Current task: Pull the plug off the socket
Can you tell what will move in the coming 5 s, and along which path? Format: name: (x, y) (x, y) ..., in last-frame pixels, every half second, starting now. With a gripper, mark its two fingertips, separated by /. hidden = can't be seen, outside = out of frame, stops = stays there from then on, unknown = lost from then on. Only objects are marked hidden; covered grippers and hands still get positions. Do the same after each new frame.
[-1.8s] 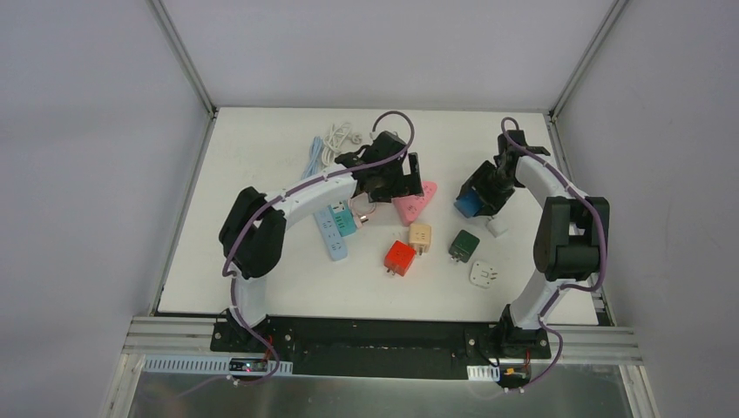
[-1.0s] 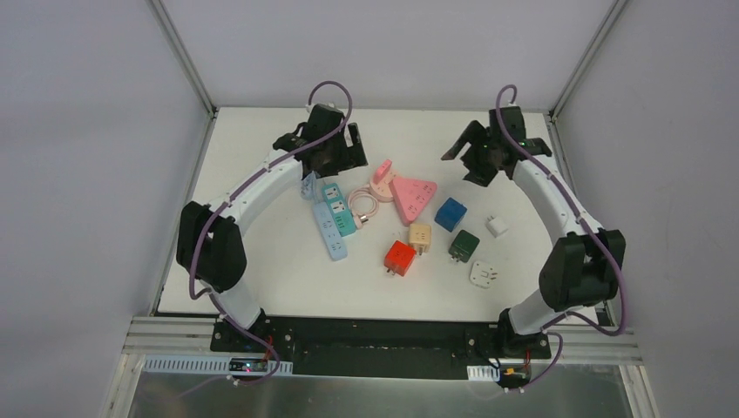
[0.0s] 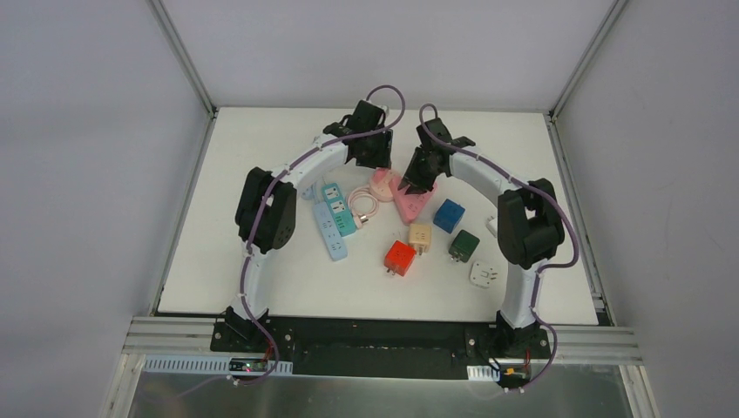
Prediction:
small pink plug: (381, 172) (378, 173) (376, 175) (375, 176) (374, 178) (369, 179) (363, 181) (327, 216) (305, 245) stops
robot's left gripper: (378, 165)/(391, 166) (379, 169)/(383, 169) (382, 169)/(386, 169) (381, 171)/(384, 171) (379, 175)/(382, 175) (395, 178)/(398, 178) (379, 171)/(382, 171) (330, 205)/(333, 204) (304, 242)/(307, 240) (282, 247)/(308, 228) (310, 194)/(334, 181)
robot's right gripper: (400, 188)/(406, 192) (403, 192)/(409, 195) (401, 191)/(409, 195) (401, 192)/(408, 196) (399, 193)/(406, 197) (398, 194)/(404, 199) (396, 191)/(404, 197) (399, 166)/(409, 173) (408, 167)/(418, 177) (411, 172)/(421, 182) (420, 177)/(430, 188)

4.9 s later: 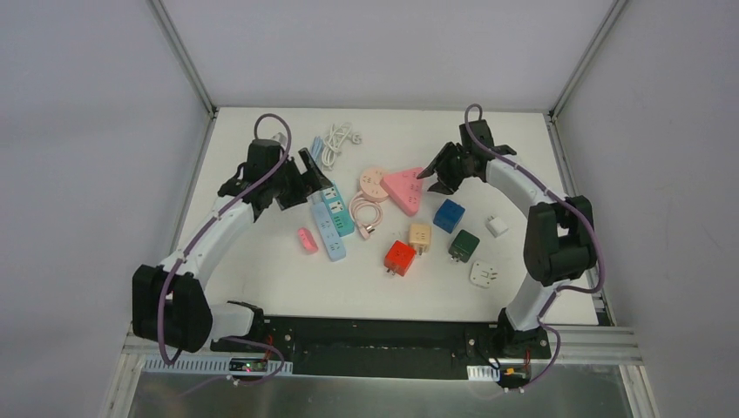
pink triangular socket adapter: (404, 189) (403, 188) (402, 186) (401, 183) (396, 177) stops
robot's left gripper: (308, 197)/(331, 183) (354, 169)/(376, 161) (360, 186)/(369, 182) (358, 189)/(364, 188) (354, 192)/(364, 189) stops
robot's right gripper: (420, 177)/(429, 188) (420, 184)/(431, 199) (415, 179)/(431, 199) (406, 182)/(420, 201) (400, 178)/(403, 185) (398, 176)/(401, 185) (387, 178)/(390, 190) (386, 178)/(387, 185) stops

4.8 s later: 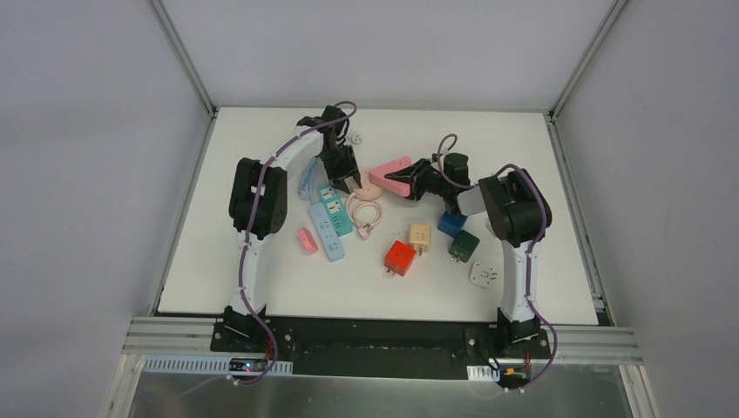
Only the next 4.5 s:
pink triangular socket adapter: (393, 177) (393, 177) (392, 176) (392, 172) (401, 169) (416, 170) (419, 181) stops
robot's left gripper: (349, 192)/(359, 188) (350, 193)/(360, 189) (349, 191)/(359, 187) (349, 192)/(359, 188) (348, 193)/(359, 188) (345, 185)/(366, 176) (339, 165)/(366, 156) (296, 167)/(329, 161) (242, 184)/(280, 179) (187, 215)/(229, 203)
robot's right gripper: (385, 176)/(386, 184) (384, 181)/(386, 188) (383, 176)/(384, 184) (381, 179)/(383, 185) (384, 169)/(385, 176) (405, 173)/(408, 181) (411, 175)/(425, 198) (451, 161)/(474, 183) (532, 160)/(561, 189) (627, 182)/(659, 221)

